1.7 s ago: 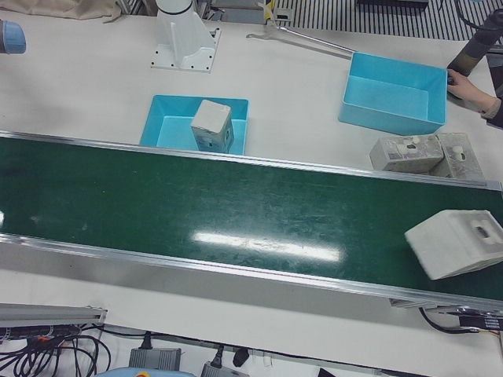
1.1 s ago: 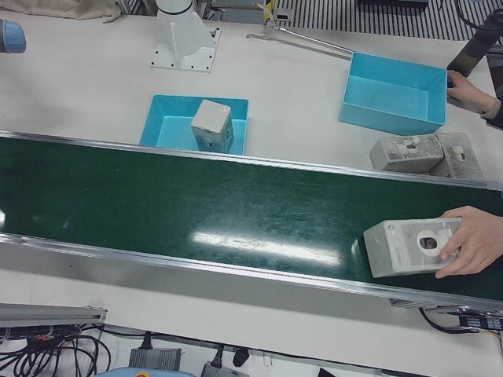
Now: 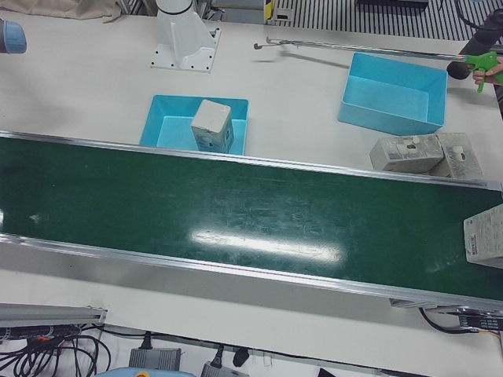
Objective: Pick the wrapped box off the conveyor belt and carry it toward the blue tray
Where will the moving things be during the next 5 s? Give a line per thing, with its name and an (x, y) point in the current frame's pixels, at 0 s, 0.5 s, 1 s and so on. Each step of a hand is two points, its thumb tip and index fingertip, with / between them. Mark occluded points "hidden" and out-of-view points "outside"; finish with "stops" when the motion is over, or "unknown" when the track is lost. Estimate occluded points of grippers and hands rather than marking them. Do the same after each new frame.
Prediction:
large wrapped white box: (501, 233) (495, 229) (480, 226) (462, 223) (444, 220) (423, 218) (403, 215) (382, 213) (362, 211) (343, 209) (324, 206)
blue plastic tray: (394, 93) (394, 93) (347, 90) (289, 86) (239, 84) (224, 86) (209, 88) (201, 88) stops
blue plastic tray: (196, 128) (196, 128) (195, 129) (195, 130) (194, 131) (191, 135) stops
small white box: (212, 127) (212, 127) (212, 128) (211, 130) (210, 132) (206, 138) (201, 144) (202, 143) (206, 139) stops
green-handled metal grabber: (385, 53) (463, 67) (436, 77) (381, 87) (335, 95) (330, 96) (325, 98) (321, 97) (323, 93) (349, 76) (366, 67)
human hand on the left: (487, 73)/(475, 74) outside outside outside (442, 106)/(444, 101) (438, 108)/(436, 105) (435, 111)/(428, 109) (434, 106)/(431, 100) (437, 98)/(441, 86) (450, 100)/(445, 95) (457, 102)/(447, 101)

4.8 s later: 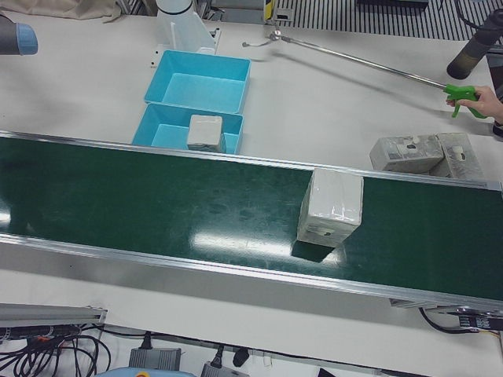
large wrapped white box: (331, 207) (310, 205) (289, 202) (269, 200) (250, 198) (230, 196) (211, 194) (192, 191) (173, 189) (155, 187) (136, 185)
gray wrapped box: (455, 160) (472, 169) (488, 178) (497, 183) (500, 187) (501, 190) hidden hidden hidden hidden hidden
gray wrapped box: (406, 155) (406, 155) (406, 155) (406, 155) (406, 155) (406, 155) (438, 169) (470, 184) (491, 193) stops

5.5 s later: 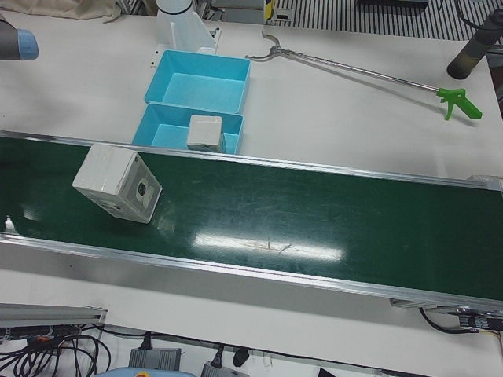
large wrapped white box: (117, 183) (101, 181) (82, 179) (65, 177) (49, 175) (33, 173) (20, 171) (9, 170) (0, 168) (0, 166) (0, 162)

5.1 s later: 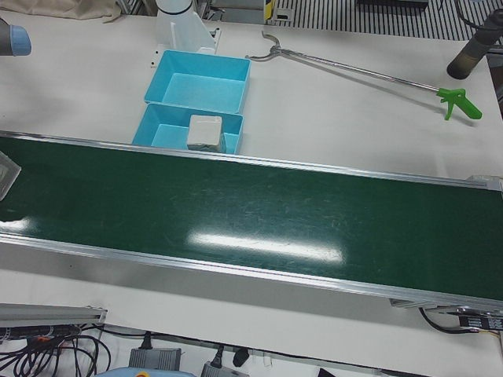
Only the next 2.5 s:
large wrapped white box: (0, 161) (0, 144) (57, 117) (125, 97) (153, 97) (166, 104)
white five-fingered robot hand: outside (0, 122)/(0, 156) (50, 100)/(49, 132) (112, 79)/(115, 110) (137, 69)/(147, 110) (147, 60)/(164, 118)

